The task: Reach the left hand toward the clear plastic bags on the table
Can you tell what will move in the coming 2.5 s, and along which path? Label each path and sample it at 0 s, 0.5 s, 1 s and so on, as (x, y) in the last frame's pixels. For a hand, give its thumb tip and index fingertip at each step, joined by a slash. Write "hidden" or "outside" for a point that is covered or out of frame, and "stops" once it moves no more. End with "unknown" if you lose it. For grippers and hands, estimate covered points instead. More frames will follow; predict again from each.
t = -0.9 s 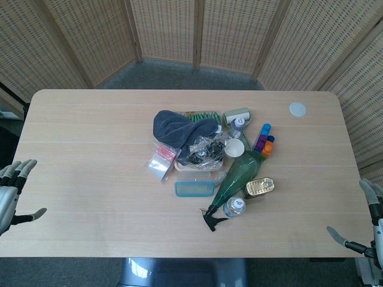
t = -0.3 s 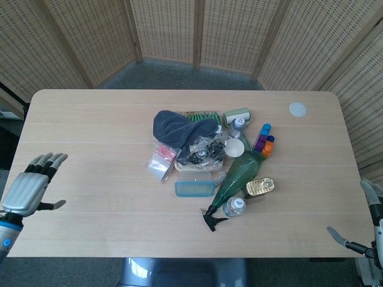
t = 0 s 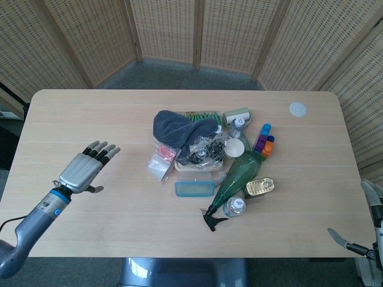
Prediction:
clear plastic bags with pink contents: (162, 161) (162, 162) (161, 163) (159, 167) (154, 166) (147, 143)
left robot hand: (103, 188)/(120, 149) (131, 180)/(151, 146) (145, 176)/(166, 146) (152, 177)/(170, 154) (151, 174)/(160, 165) (142, 153)/(150, 144)
right robot hand: (328, 228)/(361, 182) (330, 228)/(364, 182) (333, 227)/(368, 180) (340, 226)/(378, 179) stops

